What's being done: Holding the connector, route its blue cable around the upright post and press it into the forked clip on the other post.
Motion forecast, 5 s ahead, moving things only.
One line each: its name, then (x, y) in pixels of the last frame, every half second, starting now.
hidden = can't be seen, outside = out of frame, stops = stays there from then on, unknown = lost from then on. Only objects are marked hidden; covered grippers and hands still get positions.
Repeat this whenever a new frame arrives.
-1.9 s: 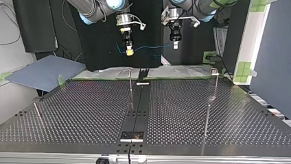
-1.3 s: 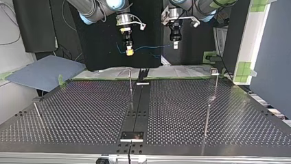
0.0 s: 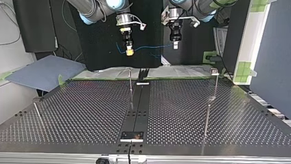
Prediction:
blue cable: (145, 47) (145, 47) (145, 47) (145, 47) (146, 47) (146, 47) (146, 47) (146, 46) (149, 49) (151, 55) (154, 64)
robot's left gripper: (175, 47) (175, 47) (175, 47) (175, 47) (175, 47) (175, 48) (175, 46) (174, 46) (178, 47) (180, 51) (185, 59)
robot's right gripper: (130, 52) (130, 52) (130, 52) (130, 52) (130, 52) (132, 52) (131, 52) (130, 48) (133, 52) (137, 62) (139, 73)

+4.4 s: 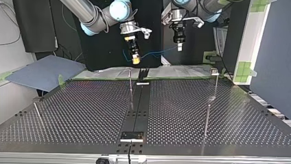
blue cable: (151, 53) (154, 62) (157, 72) (166, 77) (177, 88) (184, 99) (189, 108) (188, 116) (185, 116) (183, 115) (181, 112)
robot's left gripper: (179, 49) (184, 57) (193, 67) (208, 77) (233, 89) (244, 107) (251, 126) (246, 141) (237, 141) (238, 136) (234, 133)
robot's right gripper: (137, 60) (139, 71) (137, 81) (142, 87) (144, 95) (144, 106) (149, 112) (148, 114) (147, 113) (145, 112) (145, 109)

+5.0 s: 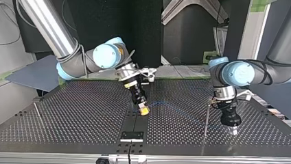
blue cable: (181, 112) (177, 109) (173, 107) (168, 105) (164, 104) (159, 103) (155, 100) (153, 95) (156, 89) (158, 83) (159, 83)
robot's left gripper: (234, 133) (229, 126) (216, 119) (216, 118) (214, 116) (213, 116) (213, 116) (209, 117) (208, 116) (207, 114) (206, 114)
robot's right gripper: (145, 109) (145, 105) (142, 98) (135, 92) (124, 91) (114, 87) (104, 81) (101, 72) (104, 61) (105, 62) (109, 59)

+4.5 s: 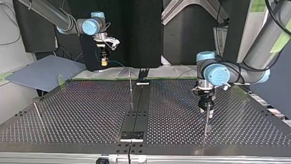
blue cable: (158, 83) (159, 83) (159, 83) (161, 82) (162, 78) (164, 75) (165, 73) (166, 70) stops
robot's right gripper: (105, 62) (109, 59) (107, 55) (109, 55) (111, 49) (110, 47) (110, 50) (105, 53) (99, 60) (100, 63) (102, 60)

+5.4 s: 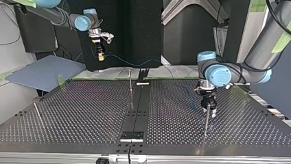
robot's left gripper: (210, 113) (210, 111) (209, 106) (218, 95) (229, 100) (240, 111) (251, 118) (236, 99) (236, 95) (243, 89) (242, 88)

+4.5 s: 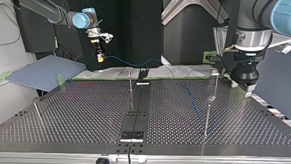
robot's left gripper: (243, 89) (243, 88) (221, 84) (205, 82) (189, 94) (178, 93) (184, 96) (185, 100) (193, 106) (194, 109) (197, 113)

